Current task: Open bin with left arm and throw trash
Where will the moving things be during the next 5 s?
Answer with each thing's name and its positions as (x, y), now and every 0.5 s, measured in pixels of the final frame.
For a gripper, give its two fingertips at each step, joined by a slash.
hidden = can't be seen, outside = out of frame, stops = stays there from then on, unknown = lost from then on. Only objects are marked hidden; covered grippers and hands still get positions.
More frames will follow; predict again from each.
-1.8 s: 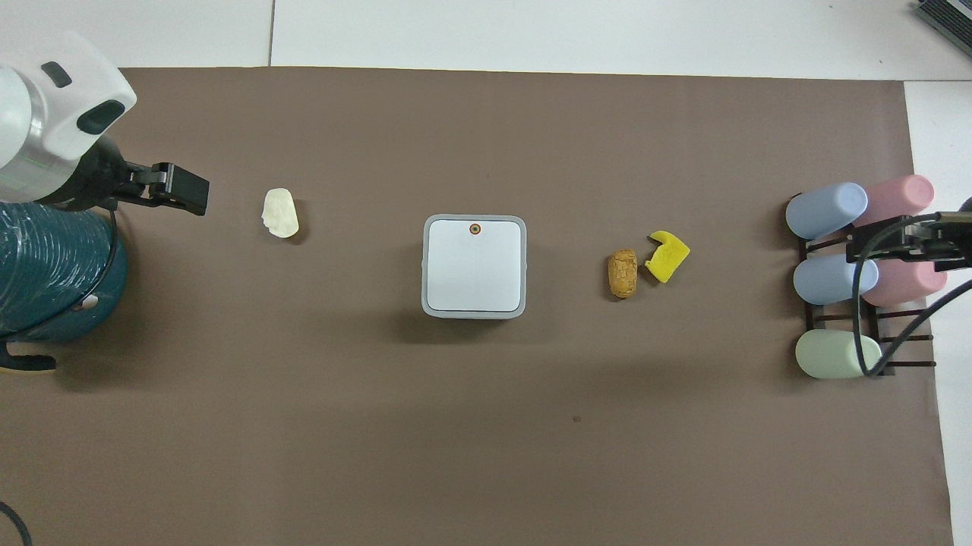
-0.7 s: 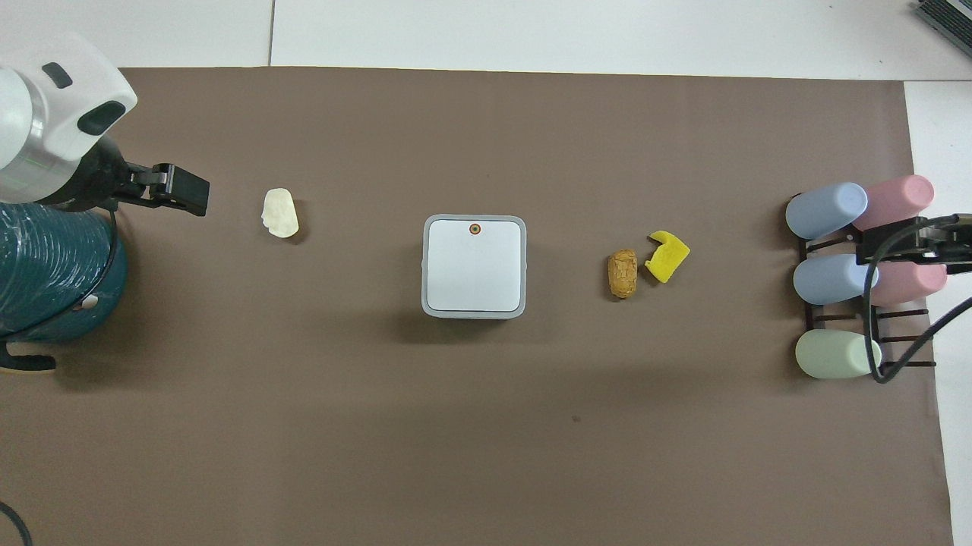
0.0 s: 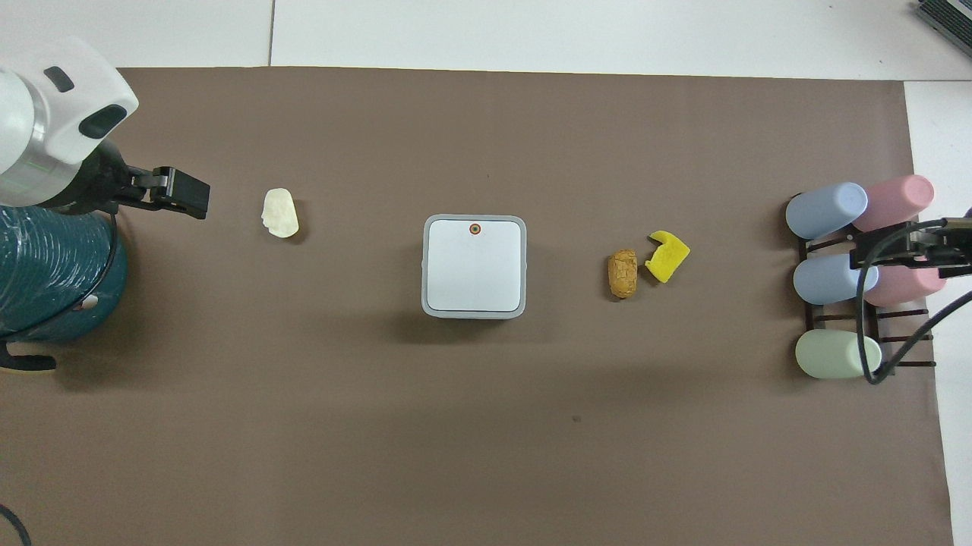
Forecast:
white bin lid: (474, 265) (474, 265) (474, 265) (474, 265) (474, 265) (474, 265) (474, 265) (474, 265) (474, 265) (474, 291) (474, 300)
yellow sponge piece: (667, 256) (667, 256) (667, 256) (667, 256) (667, 256) (664, 257) (666, 258) (671, 249) (679, 233) (674, 232) (617, 223)
robot's left gripper: (196, 207)/(113, 203) (196, 207)/(113, 203) (203, 206)/(121, 202) (298, 210)/(255, 214) (390, 227)/(390, 227) (433, 220)/(432, 220) (467, 220)/(467, 220) (476, 233)/(476, 233) (476, 232)/(475, 232) (435, 236)/(435, 236) (321, 226)/(320, 226)
robot's right gripper: (942, 267)/(858, 259) (918, 261)/(838, 254) (847, 254)/(779, 248) (747, 242)/(689, 231) (714, 256)/(662, 245) (704, 258)/(654, 245) (687, 254)/(659, 246) (676, 245)/(673, 244) (685, 221)/(682, 220) (699, 219)/(696, 218) (631, 213)/(629, 211)

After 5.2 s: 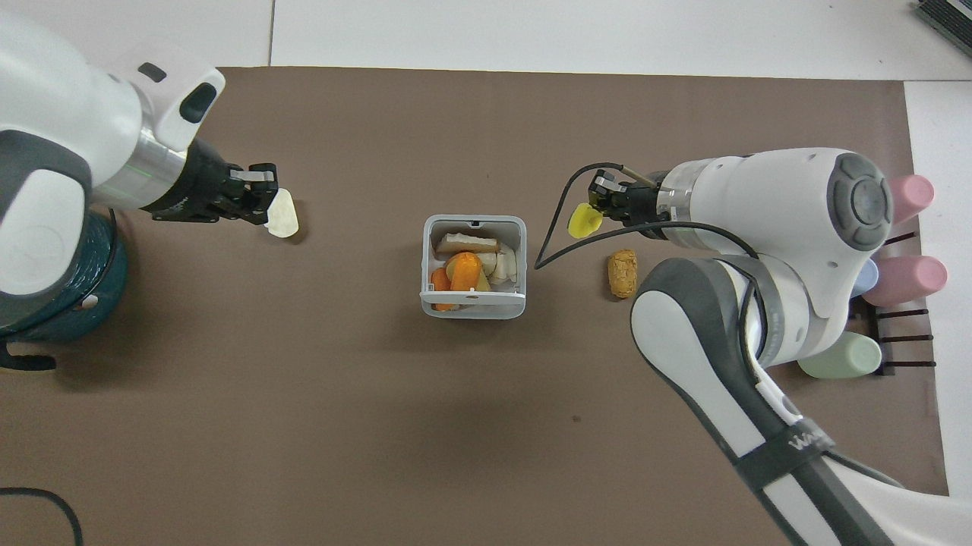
crumpled white scrap: (279, 212) (279, 212) (279, 212) (279, 212) (280, 212) (289, 211) (289, 206) (338, 211) (414, 237) (451, 258) (449, 261)
yellow sponge piece: (586, 218) (519, 227) (496, 242) (477, 250) stops
robot's left gripper: (262, 213)/(261, 213) (214, 191)/(167, 195) (246, 186)/(182, 190) (279, 191)/(223, 194) (300, 199)/(250, 202) (295, 201)/(276, 202) (289, 199)/(284, 199) (314, 190)/(310, 191) (414, 228)/(410, 229) (456, 245)/(453, 246) (469, 231)/(417, 245)
robot's right gripper: (596, 206)/(594, 205) (530, 217)/(527, 215) (499, 232)/(497, 230) (497, 243)/(479, 229) (513, 253)/(470, 217) (549, 222)/(503, 188) (678, 202)/(622, 183) (705, 219)/(648, 222) (675, 240)/(624, 251) (661, 248)/(611, 260) (651, 272)/(605, 284)

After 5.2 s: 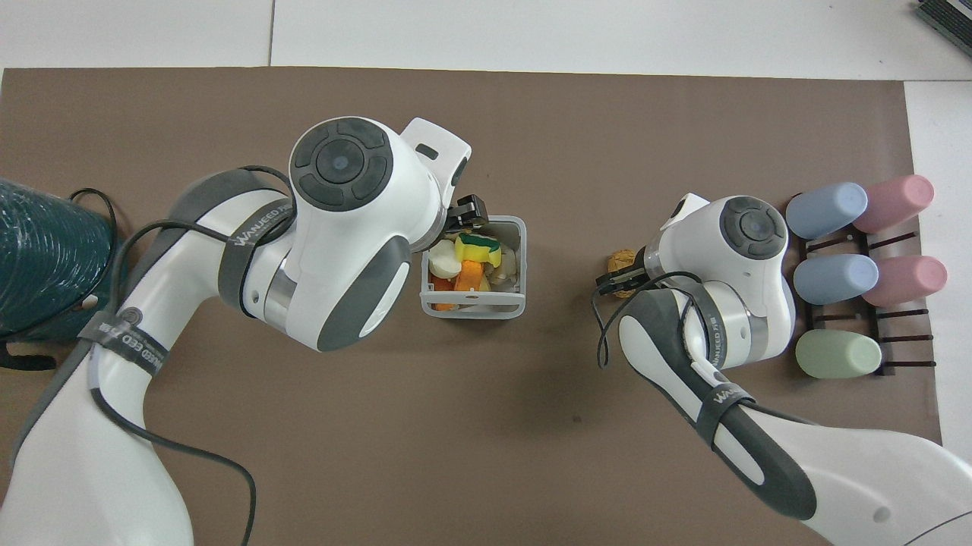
brown bread-like piece: (623, 273) (625, 255) (612, 217) (562, 204) (506, 230) (481, 246) (472, 249) (463, 251) stops
robot's left gripper: (464, 222)/(402, 239) (356, 180)/(287, 202) (212, 190)/(132, 196) (149, 238)/(62, 232) (132, 258)/(45, 250) (168, 236)/(87, 232) (167, 238)/(86, 235) (168, 238)/(86, 235) (177, 238)/(95, 234) stops
robot's right gripper: (648, 274)/(607, 285) (638, 272)/(617, 276) (621, 224)/(600, 220) (555, 208)/(538, 193) (506, 235)/(491, 216) (476, 251)/(462, 230) (469, 254)/(456, 232) (475, 275)/(446, 229) (502, 245)/(466, 202) (597, 184)/(548, 157) (722, 177)/(661, 165)

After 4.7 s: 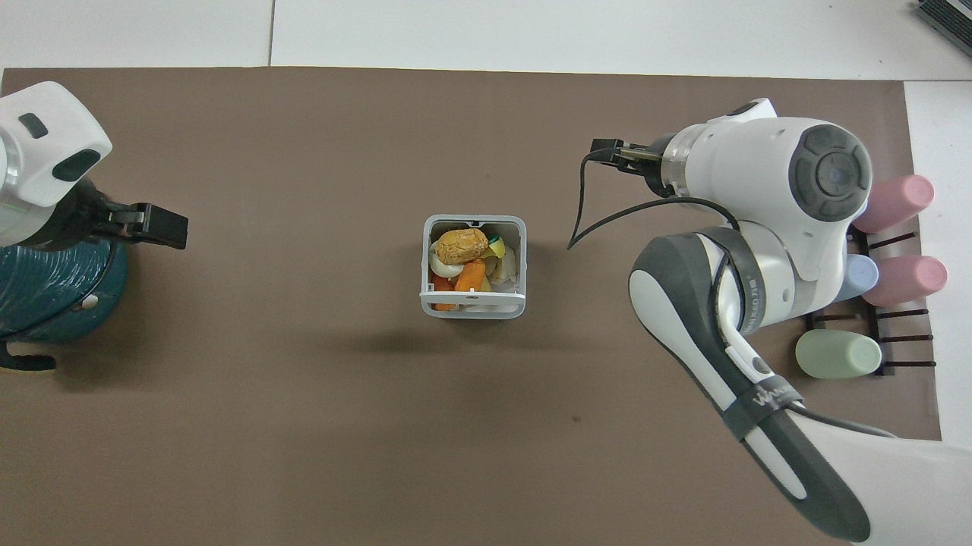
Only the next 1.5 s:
robot's right gripper: (659, 170)/(602, 154) (786, 186)/(719, 176) (881, 219)/(803, 209) (951, 242)/(864, 234)

